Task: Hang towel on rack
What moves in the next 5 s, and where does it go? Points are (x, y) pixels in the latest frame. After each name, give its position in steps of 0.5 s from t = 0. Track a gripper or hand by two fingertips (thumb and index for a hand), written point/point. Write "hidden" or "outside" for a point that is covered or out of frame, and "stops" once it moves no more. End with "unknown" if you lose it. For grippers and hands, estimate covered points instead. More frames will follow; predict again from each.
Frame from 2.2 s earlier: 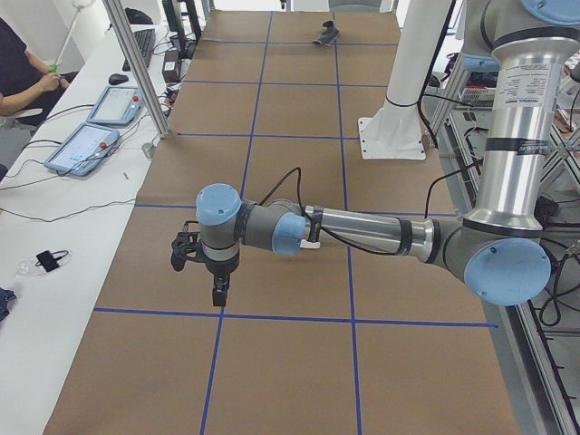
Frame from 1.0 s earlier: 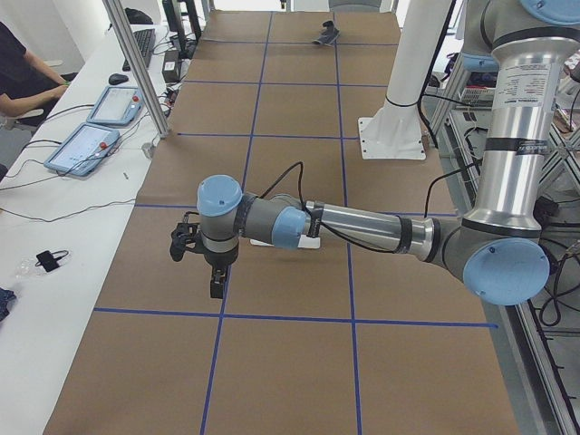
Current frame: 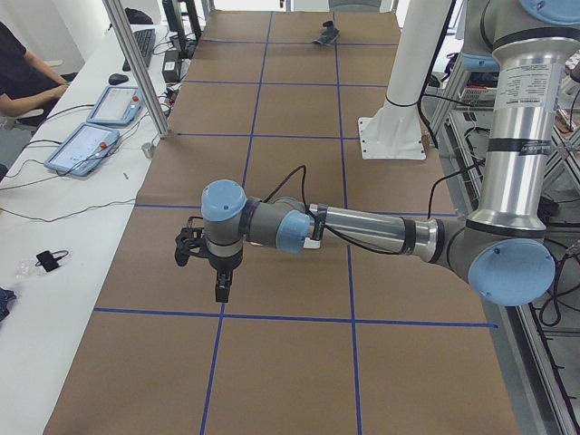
grey towel: (327, 34) (327, 34) (327, 34) (327, 34) (327, 34) (327, 34) (327, 34) (325, 34) (310, 28) (288, 24) (266, 20)
left gripper: (222, 302)/(223, 295) (220, 299)/(221, 292) (219, 295)/(221, 288) (220, 292)/(222, 285) (220, 290)/(222, 283) (219, 289)/(221, 281) (218, 287)/(220, 280) (218, 286)/(219, 279) (216, 270)/(218, 263) (215, 233)/(217, 227) (214, 197)/(215, 191)
right gripper: outside outside (309, 17)/(309, 14) (315, 20)/(315, 17) (319, 22)/(319, 19) (324, 23)/(324, 20) (328, 24)/(328, 22) (326, 23)/(326, 21) (316, 13)/(316, 11) outside outside

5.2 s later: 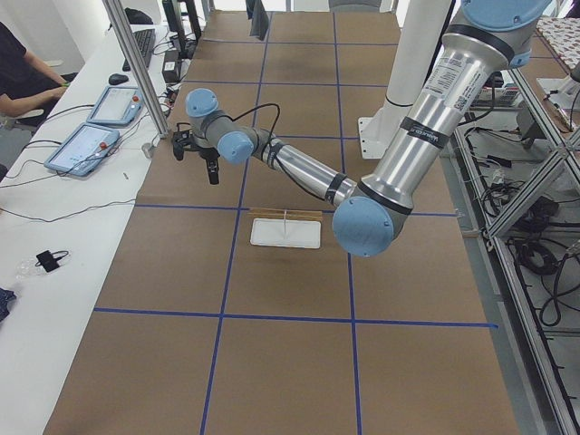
grey towel: (258, 19) (267, 50) (273, 65) (277, 71) (281, 74) (285, 74) (286, 73) (286, 73) (279, 84) (278, 92) (274, 110)
left gripper: (214, 184)/(215, 179) (237, 137)/(238, 133) (252, 107)/(254, 103) (264, 86)/(266, 82) (273, 72)/(274, 67) (276, 65)/(277, 60) (277, 62)/(278, 58) (279, 59)/(280, 57) (278, 59)/(279, 58) (274, 65)/(275, 64) (268, 84)/(269, 82)
right gripper: outside (267, 38)/(269, 38) (270, 41)/(272, 42) (274, 46)/(277, 47) (278, 49)/(281, 50) (281, 48)/(284, 49) (283, 48)/(285, 49) (283, 48)/(286, 49) (282, 47)/(288, 50) (286, 34)/(296, 44) (286, 20)/(294, 26)

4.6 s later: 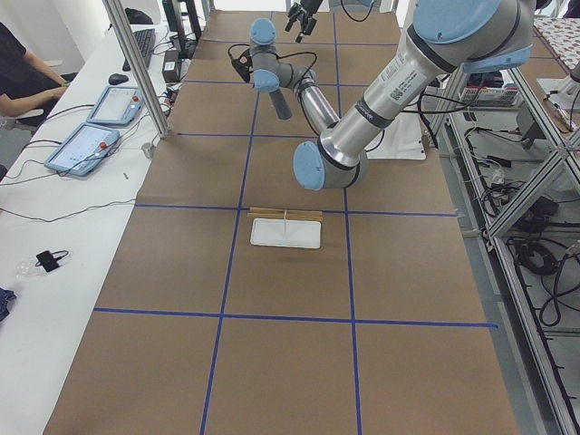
grey towel: (278, 93) (272, 116) (270, 138) (274, 158) (279, 178) (284, 192) (289, 197) (289, 203) (288, 213) (288, 217) (287, 218)
left gripper: (273, 67)/(274, 65) (267, 89)/(268, 87) (265, 112)/(266, 110) (269, 134)/(270, 132) (274, 156)/(275, 155) (279, 175)/(280, 173) (285, 188)/(286, 186) (286, 202)/(287, 201) (286, 226)/(287, 225) (288, 240)/(288, 234) (287, 255)/(286, 246)
right gripper: (287, 31)/(298, 42) (286, 16)/(293, 21) (285, 7)/(289, 8) outside outside outside outside outside outside outside outside
hand on the right: (67, 83)/(71, 85) (64, 83)/(71, 84) (63, 82)/(71, 82) outside outside outside outside outside (22, 46)/(18, 52) (54, 64)/(55, 67) (77, 72)/(80, 72)

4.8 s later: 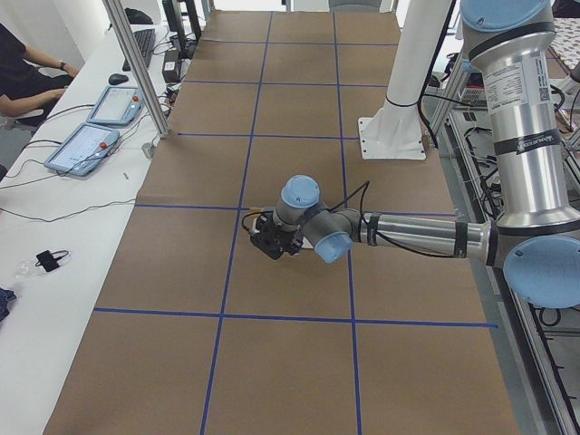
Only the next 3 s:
left gripper: (289, 246)/(289, 237) (284, 266)/(283, 255) (258, 279)/(259, 269) (231, 291)/(234, 284) (231, 307)/(233, 299) (233, 315)/(235, 307) (241, 311)/(242, 303)
hand on the right: (74, 75)/(78, 76) (79, 69)/(83, 68) (80, 68)/(84, 67) stops

